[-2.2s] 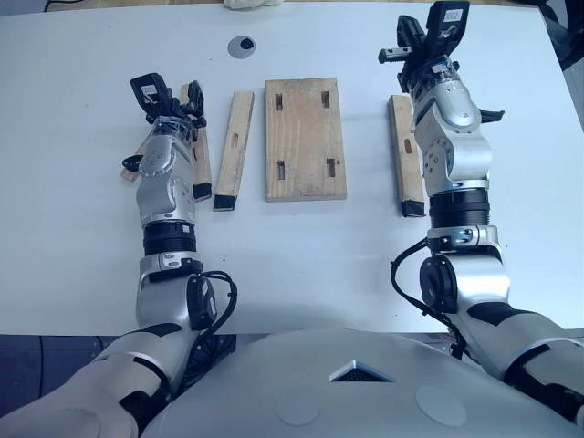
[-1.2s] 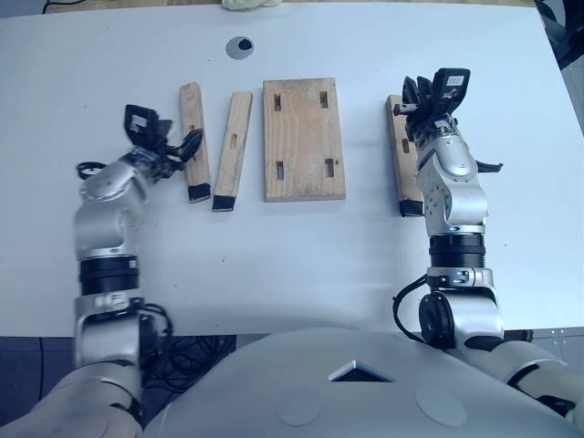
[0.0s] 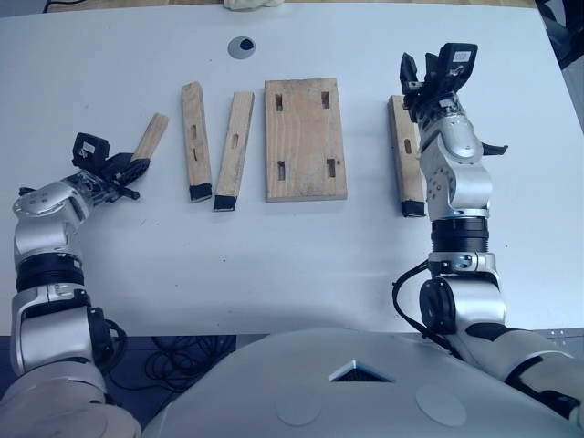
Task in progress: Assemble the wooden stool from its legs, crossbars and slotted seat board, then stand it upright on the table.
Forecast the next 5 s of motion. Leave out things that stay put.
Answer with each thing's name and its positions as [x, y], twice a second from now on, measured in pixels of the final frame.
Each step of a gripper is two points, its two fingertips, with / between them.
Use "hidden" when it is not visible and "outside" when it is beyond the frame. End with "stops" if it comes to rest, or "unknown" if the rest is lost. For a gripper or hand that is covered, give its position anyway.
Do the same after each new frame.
wooden leg with black tip: [407, 155] [407, 155] [407, 155] [407, 155] [407, 155] [409, 154] [415, 150] [421, 146] [429, 149] [424, 153] [391, 120]
wooden leg marked 9: hidden [450, 167] [450, 167] [450, 167] [450, 167] [450, 167] [449, 168] [449, 169] [496, 177] [506, 180] [506, 178]
short wooden crossbar: [148, 146] [297, 39] [321, 47] [382, 41] [464, 54] [452, 99] [449, 104] [445, 109] [454, 115] [451, 121] [430, 82]
short wooden crossbar: hidden hidden hidden hidden [474, 183] [474, 183] hidden hidden [511, 192] [516, 194] [515, 195]
left gripper: [135, 154]/[150, 161] [279, 48]/[298, 62] [308, 47]/[327, 64] [303, 52]/[322, 70] [275, 55]/[293, 69] [245, 64]/[254, 68] [245, 64]/[254, 68] [245, 65]/[253, 68] [239, 69]/[248, 72] [235, 65]/[246, 68] [252, 39]/[268, 47]
right gripper: [404, 53]/[429, 53] [336, 0]/[354, 0] [341, 0]/[357, 0] [402, 0]/[416, 0] [483, 27]/[497, 26] [471, 70]/[485, 70] [462, 78]/[476, 79] [452, 87]/[467, 89] [422, 148]/[445, 144] [412, 172]/[441, 164] [393, 156]/[416, 137]

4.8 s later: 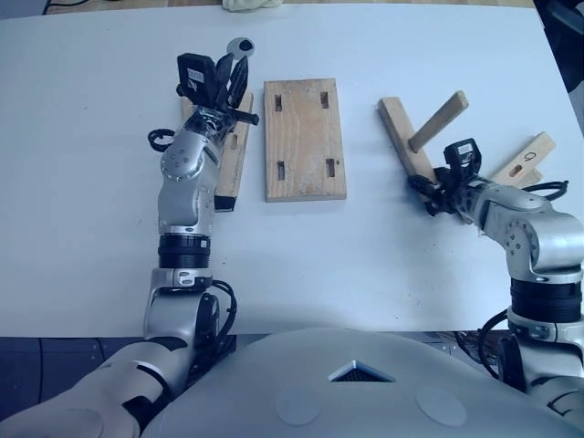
wooden leg with black tip: [412, 153] [360, 71] [347, 62] [330, 71] [306, 77] [276, 81] [246, 85] [239, 93] [247, 104] [256, 115] [254, 125]
short wooden crossbar: [438, 121] [419, 23] [432, 16] [433, 36] [412, 53] [365, 66] [318, 78] [304, 93] [312, 111] [321, 128] [318, 136]
left gripper: [231, 54]/[246, 57] [283, 16]/[301, 31] [297, 7]/[312, 31] [284, 5]/[302, 18] [266, 5]/[285, 12] [245, 12]/[262, 23] [224, 18]/[238, 35] [225, 32]/[238, 55] [240, 50]/[253, 81] [256, 68]/[268, 108] [252, 86]/[264, 127]
right gripper: [409, 179]/[434, 170] [370, 122]/[389, 87] [358, 125]/[374, 85] [355, 143]/[369, 104] [358, 145]/[370, 112] [371, 122]/[380, 101] [384, 99]/[389, 90] [394, 91]/[398, 87] [402, 93]/[406, 88] [411, 95]/[415, 90] [412, 95]/[417, 90]

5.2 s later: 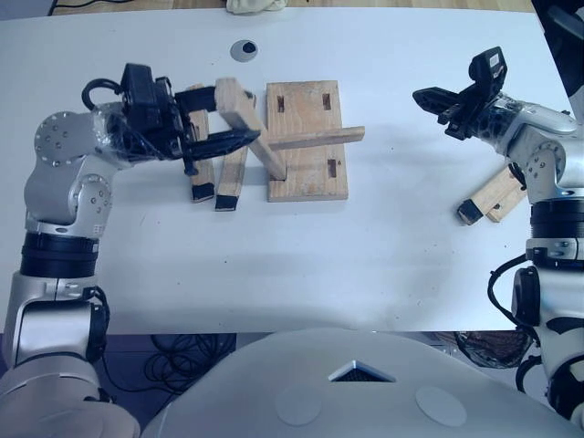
slotted wooden seat board: [307, 141] [310, 134] [304, 125] stops
wooden leg with black tip: [252, 130] [253, 120] [248, 110] stops
wooden leg with black tip: [200, 142] [201, 141] [195, 140] [192, 138] [178, 132] [218, 87] [259, 41] [287, 12] [311, 17] [382, 54] [403, 75]
short wooden crossbar: [317, 138] [318, 126] [313, 116] stops
left gripper: [248, 93]/[261, 133] [249, 101]/[261, 137] [227, 156]/[245, 180] [190, 147]/[211, 145] [166, 136]/[187, 142] [220, 84]/[241, 88] [273, 31]/[296, 33] [307, 0]/[330, 0] [308, 0]/[332, 0] outside outside
right gripper: [412, 95]/[417, 90] [411, 95]/[416, 90] [409, 93]/[413, 88] [442, 81]/[446, 76] [479, 56]/[488, 55] outside outside outside outside [402, 28]/[411, 9] [395, 39]/[402, 19]

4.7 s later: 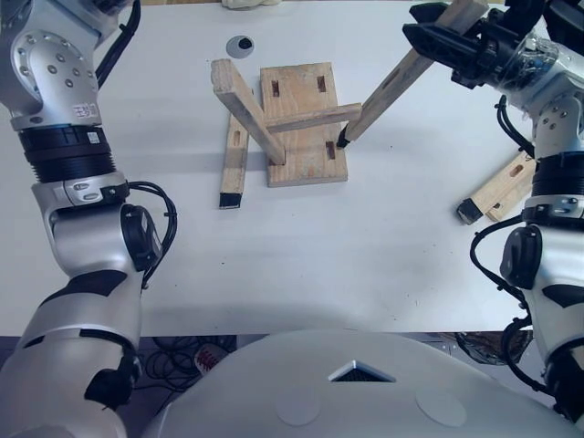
slotted wooden seat board: [304, 125] [303, 125] [303, 125] [303, 125] [303, 125] [299, 126] [295, 127] [287, 126] [281, 124] [283, 132] [284, 129]
wooden leg with black tip: [247, 112] [246, 113] [246, 113] [246, 113] [246, 113] [241, 113] [235, 113] [221, 111] [206, 99] [212, 110] [211, 103]
wooden leg with black tip: [411, 68] [398, 80] [399, 79] [399, 87] [391, 84] [378, 89] [365, 95] [349, 96] [341, 89] [339, 104] [332, 103]
short wooden crossbar: [314, 118] [312, 118] [312, 119] [312, 119] [312, 119] [306, 119] [300, 119] [285, 117] [275, 110] [278, 122] [276, 120]
left gripper: outside outside outside outside outside outside [276, 11]/[294, 12] [256, 2]/[272, 2] outside [258, 102]/[270, 113] [255, 93]/[269, 105]
right gripper: [402, 28]/[411, 9] [390, 47]/[396, 25] [388, 55]/[393, 31] [385, 70]/[389, 44] [370, 80]/[370, 49] [356, 92]/[354, 60] [341, 104]/[338, 71] [319, 110]/[319, 72] [316, 125]/[320, 96] [317, 141]/[323, 117] [309, 143]/[317, 116]

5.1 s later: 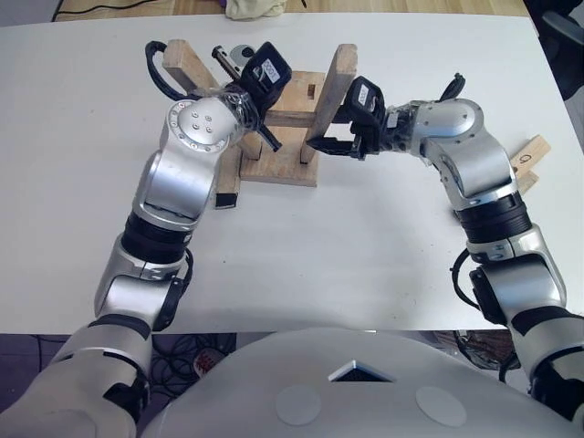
slotted wooden seat board: [284, 128] [285, 124] [285, 120] [300, 121] [335, 131] [371, 142] [376, 148] [361, 151] stops
wooden leg with black tip: [211, 100] [211, 89] [214, 62] [233, 45] [279, 43] [324, 42] [333, 41] [319, 41] stops
wooden leg with black tip: [330, 102] [326, 106] [296, 108] [298, 99] [349, 74] [401, 48] [418, 40] [411, 43] stops
wooden leg with black tip: [231, 151] [227, 147] [210, 139] [197, 130] [191, 119] [184, 108] [203, 112] [240, 126] [247, 129] stops
wooden leg marked 9: [502, 180] [506, 178] [506, 178] [506, 178] [506, 178] [506, 178] [506, 178] [506, 178] [506, 178] [494, 168] [464, 144]
short wooden crossbar: [275, 119] [268, 112] [253, 96] [265, 81] [316, 66] [367, 52] [380, 47] [368, 50] stops
short wooden crossbar: [511, 196] [515, 195] [515, 195] [515, 195] [515, 195] [515, 195] [515, 195] [515, 195] [515, 195] [503, 185] [473, 160]
left gripper: [254, 91]/[268, 103] [187, 32]/[214, 32] [181, 15]/[207, 12] [174, 19]/[196, 16] [166, 55]/[181, 57] [157, 91]/[166, 97] [166, 81]/[174, 85] [187, 40]/[197, 39] [168, 45]/[177, 43] [155, 51]/[164, 49] [168, 41]/[177, 39]
right gripper: [307, 142]/[316, 115] [321, 161]/[329, 137] [304, 144]/[312, 125] [312, 131]/[319, 117] [359, 123]/[364, 113] [406, 115]/[409, 109] [433, 111]/[436, 106] [447, 108]/[450, 102] [499, 156]/[502, 151] [522, 183]/[525, 179] [486, 160]/[489, 155]

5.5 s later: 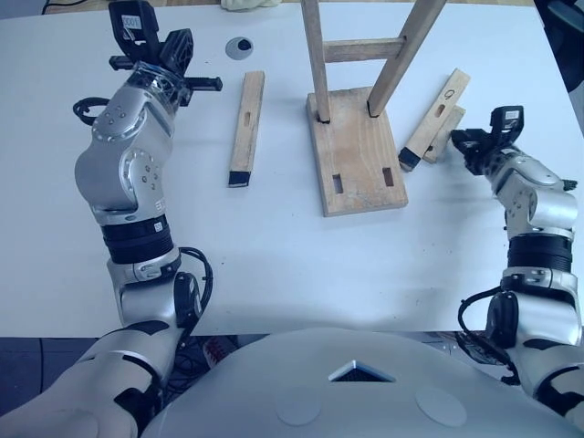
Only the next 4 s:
wooden leg marked 9: [434, 120] [434, 120] [427, 116] [422, 113] [412, 112] stops
short wooden crossbar: [443, 134] [443, 134] [442, 134] [448, 138] [454, 135] hidden hidden hidden [198, 57]
left gripper: [181, 31]/[190, 29] [178, 30]/[187, 29] [177, 31]/[186, 29] [176, 34]/[185, 32] [165, 12]/[175, 9] outside outside outside [173, 20]/[187, 15]
right gripper: [451, 137]/[454, 131] [448, 128]/[451, 122] [432, 137]/[442, 131] [440, 156]/[460, 149] [451, 155]/[468, 147] outside [342, 0]/[367, 0] [318, 0]/[358, 0] outside

